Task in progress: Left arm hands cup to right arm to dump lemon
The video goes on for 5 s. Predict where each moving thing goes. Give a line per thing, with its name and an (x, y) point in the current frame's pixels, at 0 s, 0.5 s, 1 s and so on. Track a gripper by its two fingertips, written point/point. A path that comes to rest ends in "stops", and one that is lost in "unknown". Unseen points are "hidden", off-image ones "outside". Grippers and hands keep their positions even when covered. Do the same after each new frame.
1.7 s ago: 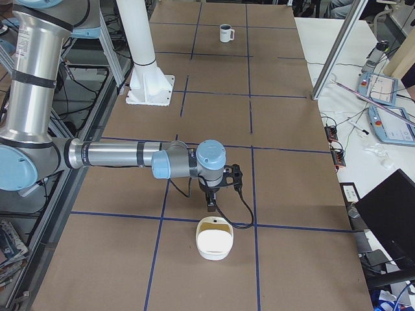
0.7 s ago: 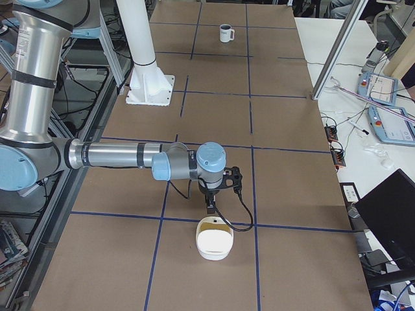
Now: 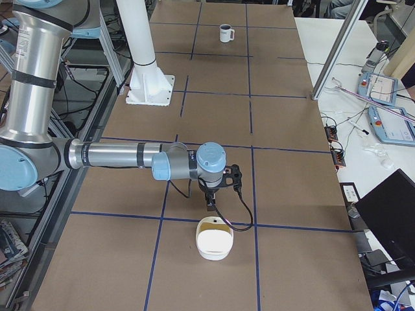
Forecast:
white mug: (226, 33) (226, 33) (226, 33) (226, 33) (227, 33) (231, 40) (236, 50) (239, 59) (242, 66) (241, 70) (239, 73)
robot's left gripper: outside/(220, 2) (223, 5)/(222, 9) (226, 17)/(226, 22) (227, 26)/(226, 30) (227, 29)/(227, 31) (232, 31)/(232, 31) (235, 44)/(235, 44) (234, 53)/(234, 53) (239, 60)/(240, 60) (242, 63)/(243, 64) (240, 67)/(240, 67)
robot's right gripper: (208, 184)/(210, 206) (209, 183)/(211, 204) (209, 180)/(211, 202) (208, 178)/(211, 199) (208, 176)/(211, 197) (218, 163)/(222, 183) (238, 124)/(245, 141) (244, 100)/(252, 112) (236, 88)/(244, 98) (230, 78)/(239, 88) (225, 74)/(234, 84)

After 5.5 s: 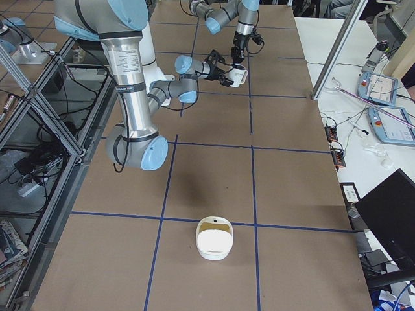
white mug: (237, 76) (233, 76) (231, 77) (230, 79) (230, 81) (237, 94) (242, 120) (237, 151) (232, 182) (225, 189) (219, 195)
robot's left gripper: (235, 69)/(235, 69) (231, 68)/(231, 69) (227, 69)/(228, 69) (226, 69)/(226, 69) (228, 64)/(231, 67) (232, 58)/(238, 62) stops
robot's right gripper: (224, 73)/(233, 83) (224, 74)/(233, 83) (224, 74)/(233, 83) (224, 75)/(232, 84) (225, 78)/(232, 87) (230, 92)/(237, 102) (244, 112)/(250, 125) (243, 143)/(247, 161) (232, 171)/(231, 192) (224, 185)/(218, 204) (225, 188)/(215, 200)

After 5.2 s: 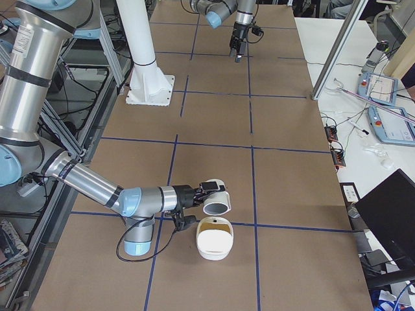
white mug: (216, 198) (221, 202) (221, 203) (220, 205) (225, 199) (236, 183) (251, 167) (267, 151) (269, 134) (271, 117) (264, 102)
robot's left gripper: (233, 57)/(238, 62) (233, 57)/(238, 62) (233, 57)/(238, 62) (233, 57)/(239, 62) (233, 57)/(239, 62) (233, 57)/(239, 61) (234, 56)/(240, 60) (235, 54)/(241, 59) (238, 52)/(244, 56) (239, 52)/(245, 56) (241, 52)/(247, 56)
robot's right gripper: (225, 189)/(213, 197) (233, 198)/(220, 197) (230, 208)/(219, 199) (233, 209)/(221, 196) (231, 203)/(219, 190) (241, 180)/(228, 172) (265, 166)/(250, 161) (282, 142)/(267, 143) (278, 118)/(267, 130) (270, 105)/(265, 122) (263, 92)/(262, 109)

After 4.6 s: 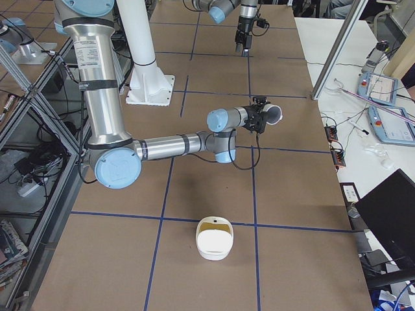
white mug: (271, 115) (263, 101) (255, 87) (242, 78) (230, 72) (230, 70) (230, 69) (230, 69) (230, 66) (230, 57) (230, 49)
robot's left gripper: (239, 52)/(245, 56) (241, 52)/(248, 56) (243, 52)/(250, 56) (242, 51)/(250, 55) (237, 51)/(244, 56) (230, 54)/(236, 60) (227, 59)/(231, 64) (228, 63)/(229, 64) (227, 61)/(227, 61) (231, 51)/(232, 52) (229, 44)/(229, 44)
robot's right gripper: (269, 104)/(265, 121) (262, 91)/(262, 108) (247, 80)/(251, 95) (230, 74)/(235, 85) (226, 71)/(231, 81) (226, 70)/(231, 79) (227, 69)/(231, 78) (226, 69)/(231, 79) (224, 73)/(229, 83) (221, 76)/(226, 85) (229, 80)/(235, 90)

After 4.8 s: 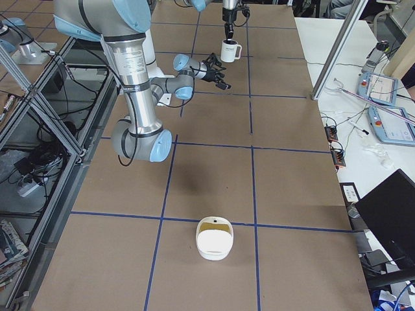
white mug: (230, 51) (231, 46) (231, 40) (231, 35) stops
robot's left gripper: (229, 45)/(230, 45) (230, 41)/(230, 42) (232, 34)/(232, 34) (231, 30)/(231, 30) (231, 28)/(231, 28) (231, 20)/(231, 23) (233, 9)/(232, 13) (231, 5)/(230, 9) (229, 0)/(228, 4) outside outside
robot's right gripper: (224, 77)/(230, 87) (242, 89)/(249, 100) (254, 103)/(262, 117) (253, 107)/(261, 123) (253, 109)/(260, 124) (251, 123)/(258, 139) (251, 144)/(257, 162) (227, 171)/(231, 191) (217, 179)/(220, 200) (215, 188)/(218, 210) (216, 190)/(218, 211)

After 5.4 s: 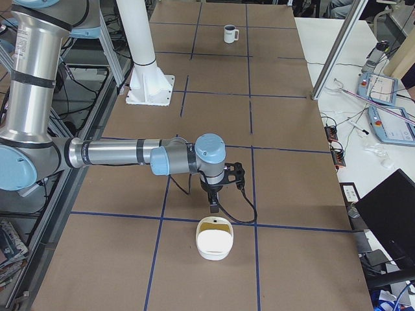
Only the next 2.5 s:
robot's right gripper: (212, 187)/(215, 209) (212, 187)/(214, 208) (209, 181)/(211, 202) (208, 178)/(210, 200) (209, 176)/(212, 198) (210, 175)/(212, 196)

